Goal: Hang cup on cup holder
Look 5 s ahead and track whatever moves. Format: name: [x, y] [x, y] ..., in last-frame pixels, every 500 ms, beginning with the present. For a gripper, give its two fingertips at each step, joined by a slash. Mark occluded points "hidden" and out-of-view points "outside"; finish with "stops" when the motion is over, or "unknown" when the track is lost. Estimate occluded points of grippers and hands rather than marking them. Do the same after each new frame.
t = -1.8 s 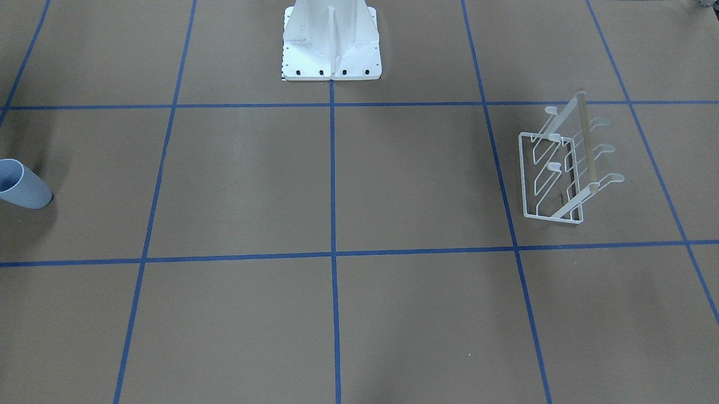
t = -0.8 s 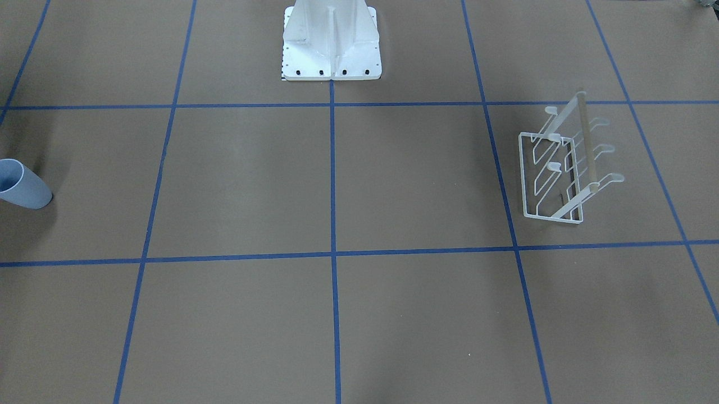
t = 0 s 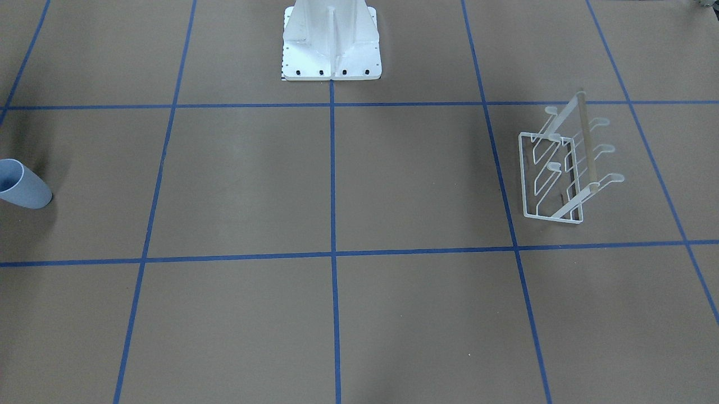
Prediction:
light blue cup: [22, 184] [22, 184] [22, 184] [22, 184] [23, 184] [23, 185] [32, 178] [49, 166] [64, 148] [78, 128] [110, 92]
robot's left gripper: outside outside outside outside outside outside outside outside outside outside [712, 146]/[680, 117]
robot's right gripper: outside outside outside outside [0, 182]/outside outside [8, 183]/[6, 184] [25, 169]/[23, 170] [36, 167]/[34, 168] [52, 141]/[51, 143] [81, 99]/[80, 101]

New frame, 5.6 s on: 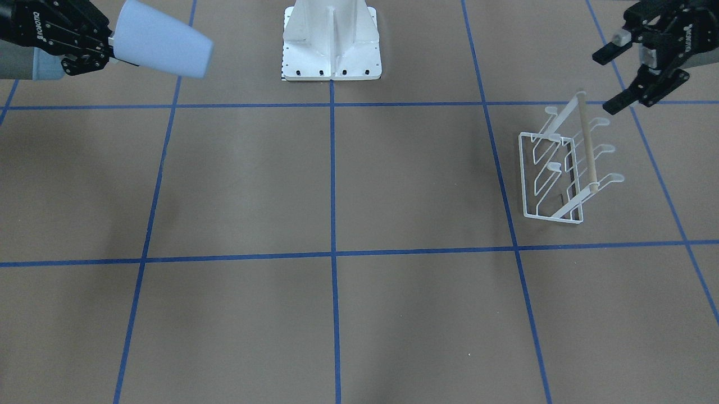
robot's left gripper: [602, 110]/[592, 64] [475, 73]/[481, 17] [384, 30]/outside [358, 18]/outside [344, 6]/outside outside outside outside outside outside outside
robot's right gripper: [149, 56]/[149, 58] [214, 13]/[214, 16] outside outside outside outside outside outside stops

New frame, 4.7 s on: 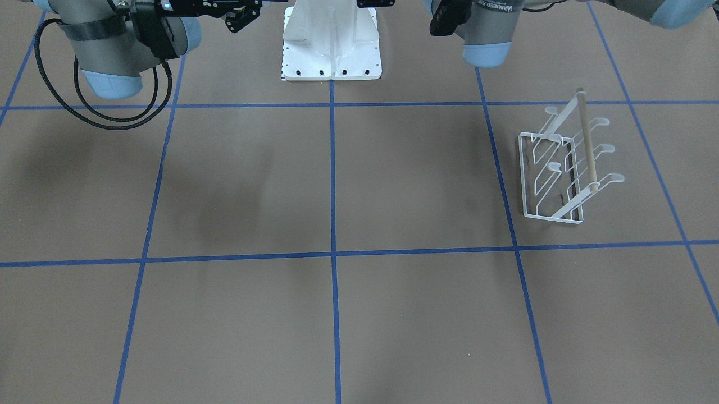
light blue cup: hidden hidden hidden hidden [348, 42] [375, 82] [421, 131] [479, 135] [537, 139] [553, 143] [559, 146]
robot's left gripper: outside outside outside outside [364, 20]/outside [394, 81]/[381, 51] [450, 126]/[424, 109] [534, 133]/[498, 127] [573, 127]/[533, 125] [579, 121]/[541, 120] [584, 130]/[547, 129]
robot's right gripper: outside outside outside/[292, 14] outside/[268, 31] [172, 40]/[181, 91] [68, 163]/[51, 195] outside outside outside stops

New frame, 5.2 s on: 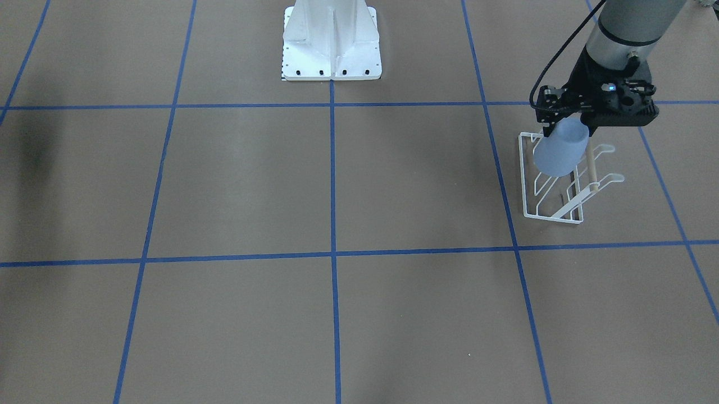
light blue cup: [561, 147] [559, 158] [556, 169] [546, 176] [538, 182] stops
robot's left gripper: [584, 134]/[547, 134] [585, 143]/[549, 143] [579, 156]/[544, 155] [577, 164]/[543, 164] [587, 157]/[540, 154] [673, 151]/[619, 145] outside outside stops

